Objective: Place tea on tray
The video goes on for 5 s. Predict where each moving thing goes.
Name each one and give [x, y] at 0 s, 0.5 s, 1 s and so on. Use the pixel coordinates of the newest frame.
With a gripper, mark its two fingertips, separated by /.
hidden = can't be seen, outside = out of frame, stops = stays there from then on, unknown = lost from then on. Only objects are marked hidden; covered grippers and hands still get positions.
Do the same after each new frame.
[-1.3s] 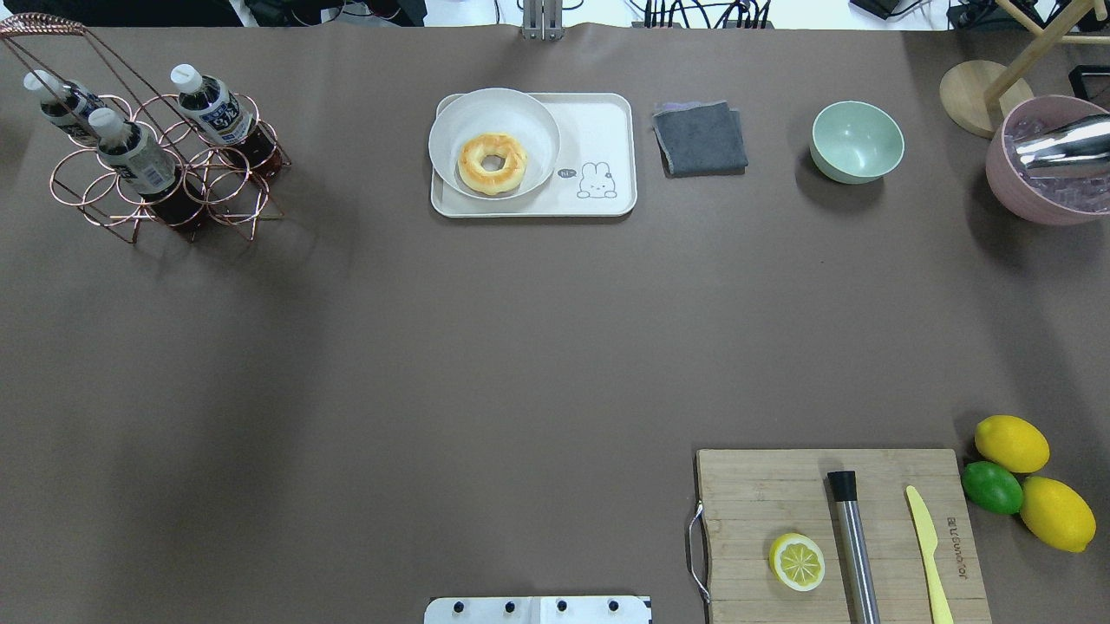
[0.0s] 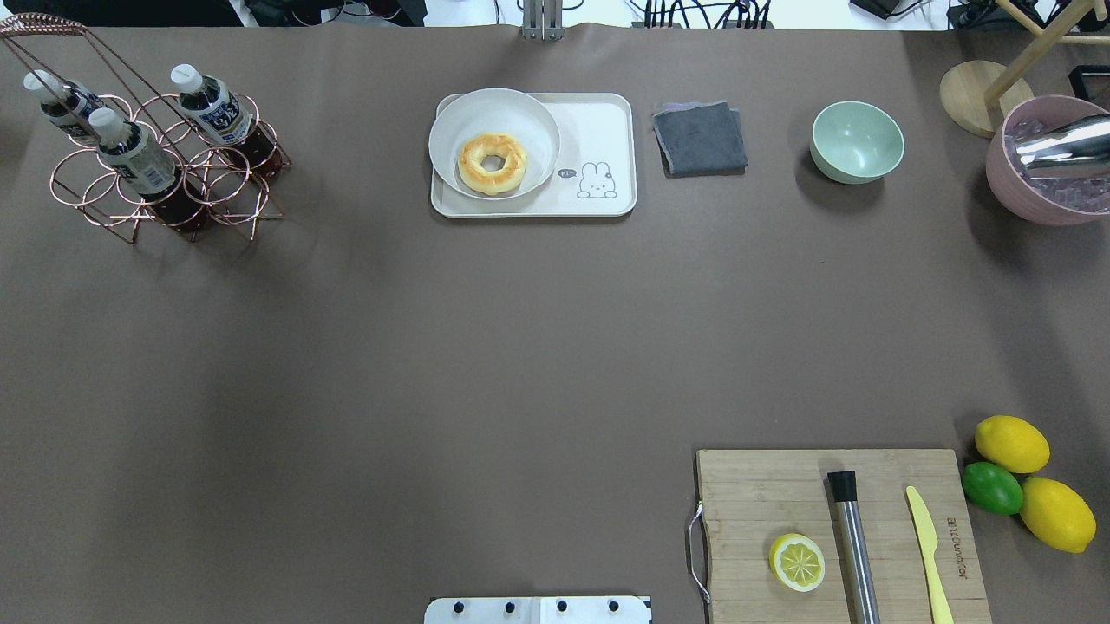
tea bottle with white cap: [151, 173] [151, 173] [151, 173] [151, 173] [150, 172] [147, 170] [136, 163] [103, 129] [69, 148] [258, 218] [432, 290]
robot's left gripper: outside [10, 149]/[83, 165] [79, 133]/[148, 149] [88, 127]/[153, 145] [86, 124]/[143, 139] [92, 124]/[132, 134] [91, 114]/[116, 120] [35, 62]/[61, 67] outside/[6, 77] [189, 153]/[222, 154] [417, 243]/[449, 245]

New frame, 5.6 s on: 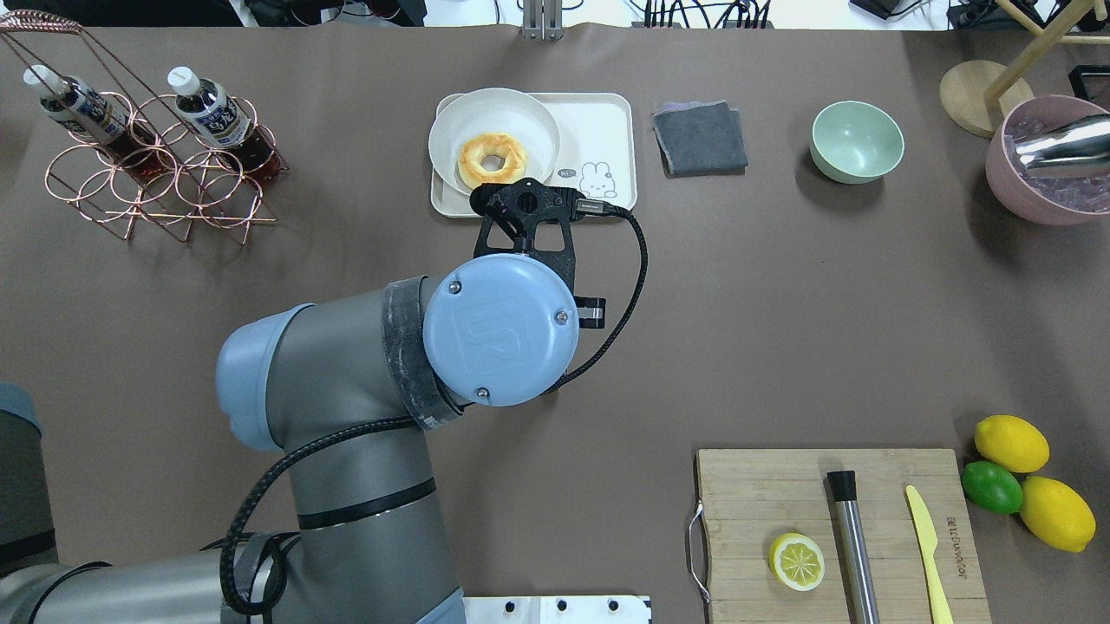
robot's left gripper: [522, 306]/[552, 308] [529, 311]/[558, 313] [529, 312]/[559, 314] [507, 308]/[575, 315] [423, 244]/[502, 249] [216, 148]/[297, 158] [44, 114]/[123, 134] outside/[16, 137] outside stops
robot's right gripper: outside outside outside outside outside [1051, 173]/outside [797, 209]/[873, 222] [614, 283]/[700, 293] [542, 326]/[627, 330] [524, 338]/[599, 341] [519, 334]/[583, 336]

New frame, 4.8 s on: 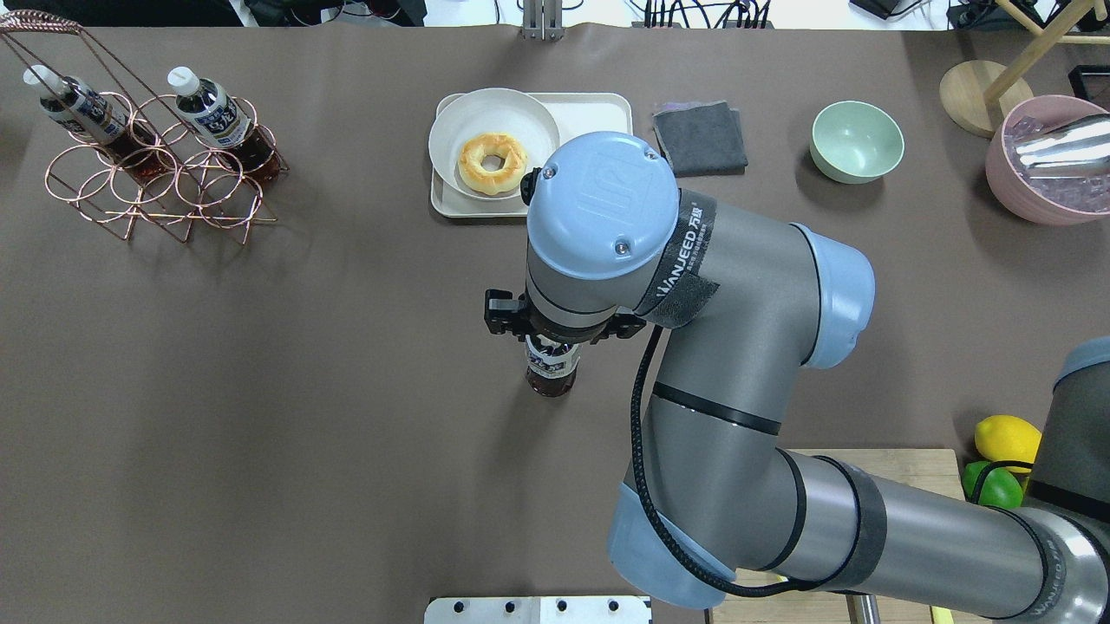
tea bottle with white cap: [553, 354] [553, 354] [552, 351] [566, 286] [581, 186] [595, 103] [601, 100] stops
robot's right gripper: [520, 338]/[585, 339] [525, 331]/[576, 332] [534, 328]/[562, 328] [554, 259]/[582, 260] [574, 131]/[601, 132] [582, 66]/[607, 66] [586, 63]/[610, 62] [588, 64]/[613, 64] [574, 62]/[627, 63] [616, 42]/[689, 50] [859, 105]/[937, 100]

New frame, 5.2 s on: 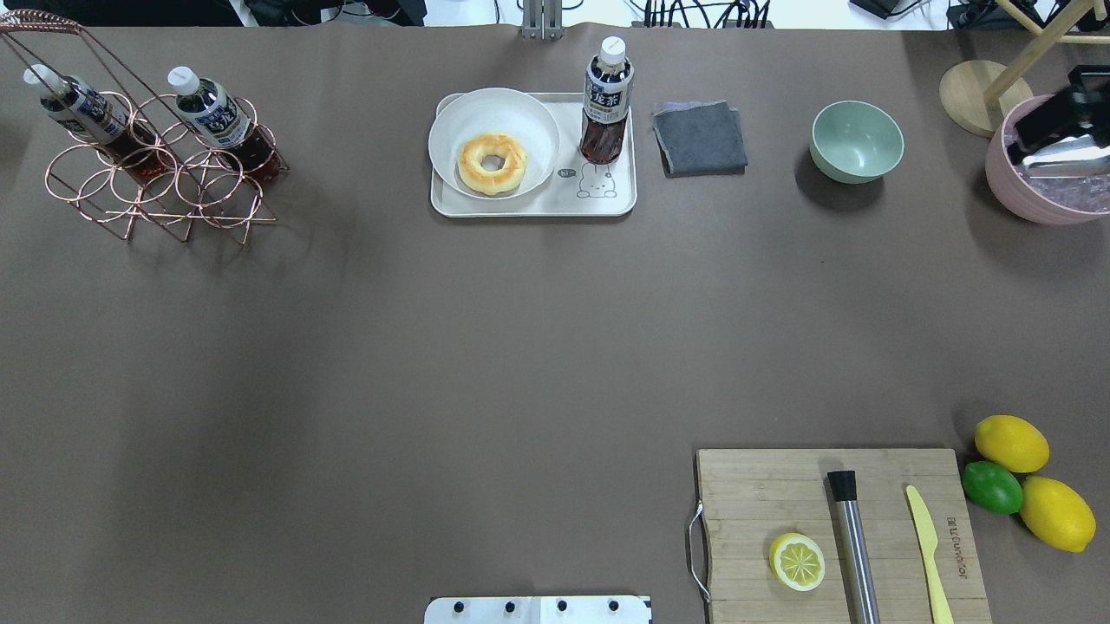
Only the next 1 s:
robot's right gripper: [996, 156]/[1073, 143] outside outside

